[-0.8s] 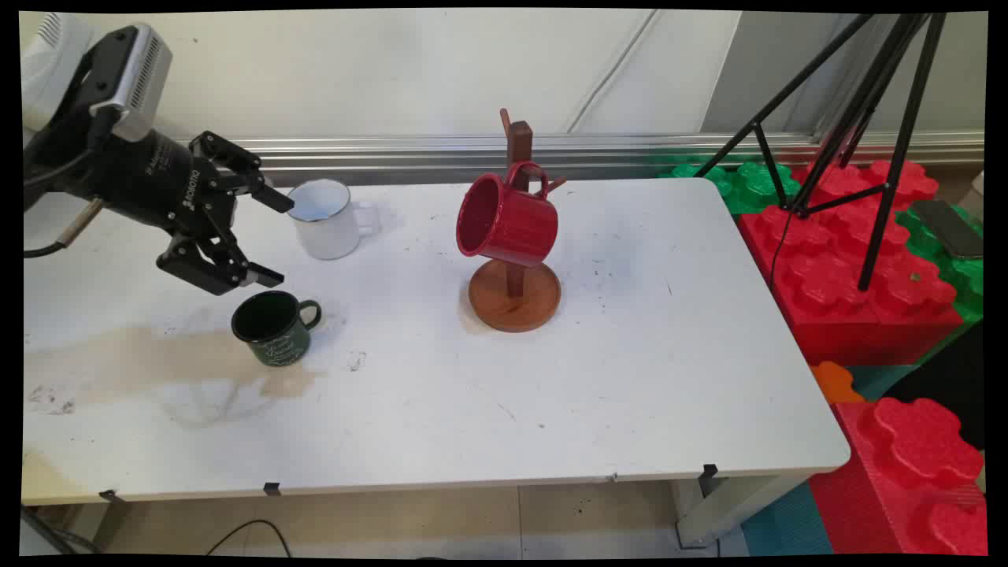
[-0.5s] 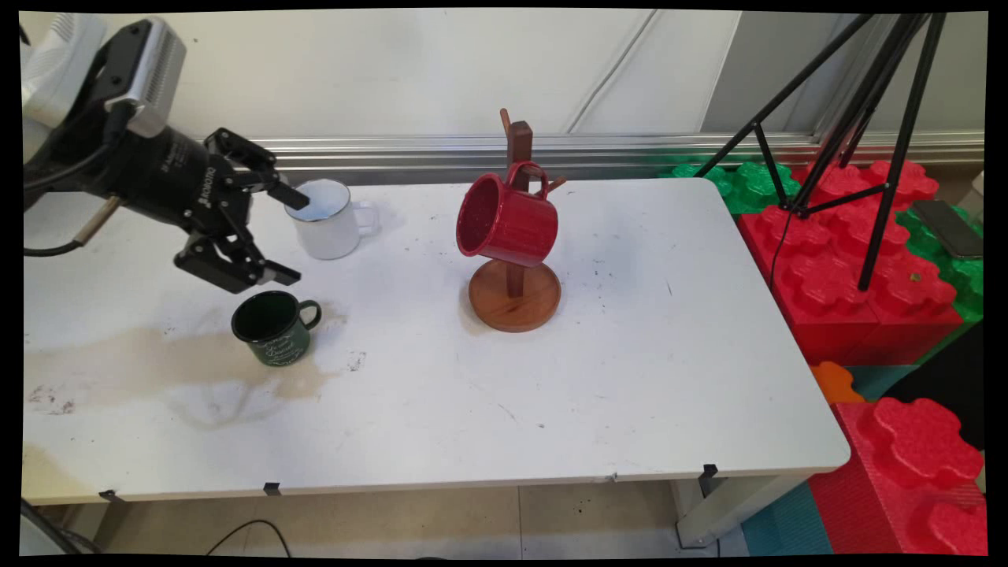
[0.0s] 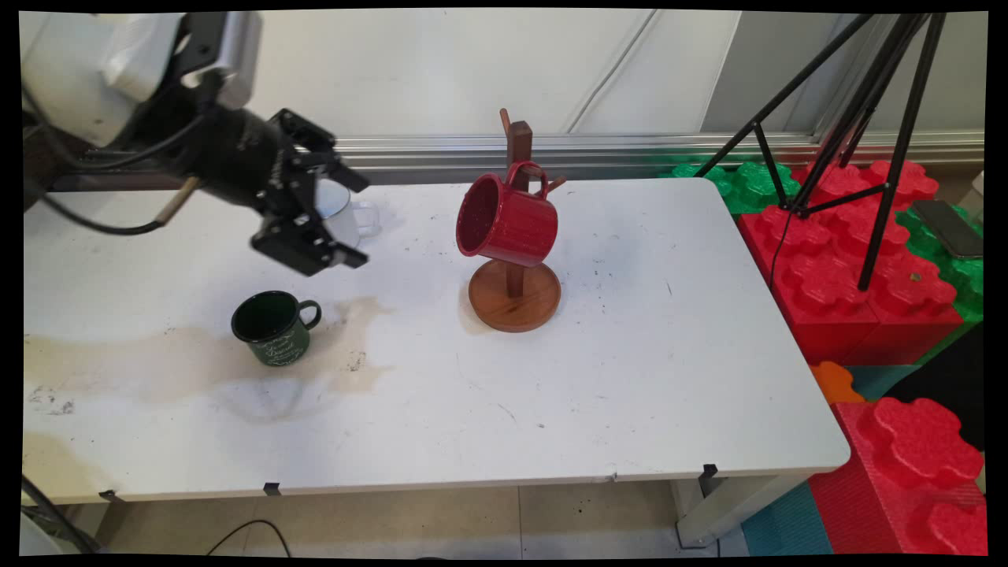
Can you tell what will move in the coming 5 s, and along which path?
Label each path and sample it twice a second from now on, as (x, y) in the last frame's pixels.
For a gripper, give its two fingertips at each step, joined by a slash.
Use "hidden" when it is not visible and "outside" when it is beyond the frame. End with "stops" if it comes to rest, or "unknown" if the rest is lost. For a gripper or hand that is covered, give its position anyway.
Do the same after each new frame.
red mug: (509, 217) (509, 217) (509, 217) (509, 217) (509, 217) (510, 215) (511, 212) (514, 220) (517, 234) (520, 248) (454, 262)
black robot gripper: (367, 186)/(365, 260) (413, 189)/(421, 258) (460, 192)/(476, 257) (486, 208)/(510, 268) (504, 217)/(531, 273) (516, 225)/(539, 266) (525, 235)/(539, 253) (530, 250)/(538, 258) (530, 267)/(538, 277) (531, 284)/(537, 295) (462, 297)/(467, 309)

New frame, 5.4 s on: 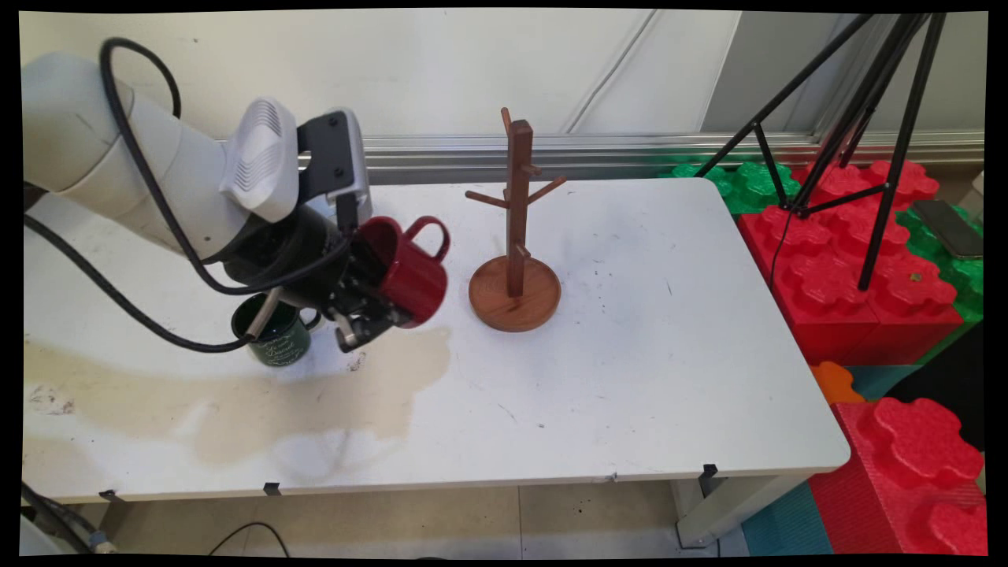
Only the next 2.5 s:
red mug: (398, 273) (363, 278) (354, 294) (364, 310) (376, 326) (391, 341)
black robot gripper: (403, 307)/(406, 320) (366, 304)/(368, 315) (349, 318)/(349, 329) (357, 331)/(357, 342) (370, 345)/(369, 356) (383, 358)/(382, 369)

